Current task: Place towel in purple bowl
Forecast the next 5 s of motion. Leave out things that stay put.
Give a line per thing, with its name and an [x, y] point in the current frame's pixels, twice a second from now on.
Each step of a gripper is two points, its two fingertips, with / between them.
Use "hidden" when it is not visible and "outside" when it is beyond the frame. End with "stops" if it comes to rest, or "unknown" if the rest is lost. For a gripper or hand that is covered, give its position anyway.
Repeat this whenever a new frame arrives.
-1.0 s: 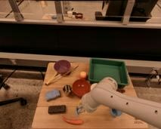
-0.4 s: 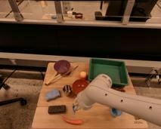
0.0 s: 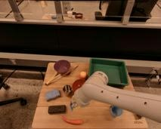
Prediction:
small blue towel: [74, 105] [69, 102] [63, 95] [60, 90] [58, 87] [56, 82] [55, 77] [54, 73] [54, 70] [56, 68] [57, 68]
robot's right gripper: [74, 105]/[73, 102] [71, 101]/[69, 98] [64, 95]/[63, 93] [63, 89]/[61, 87] [58, 86]/[57, 84] [57, 82]/[55, 80] [56, 77]/[54, 75] [55, 72]/[54, 70] [55, 70]/[54, 68] [56, 68]/[55, 66] [57, 67]/[56, 65]

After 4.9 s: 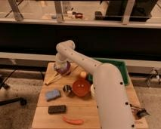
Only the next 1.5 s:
robot's right gripper: [56, 67]/[56, 65] [58, 70]/[56, 64] [60, 73]/[54, 60] [60, 73]/[54, 60]

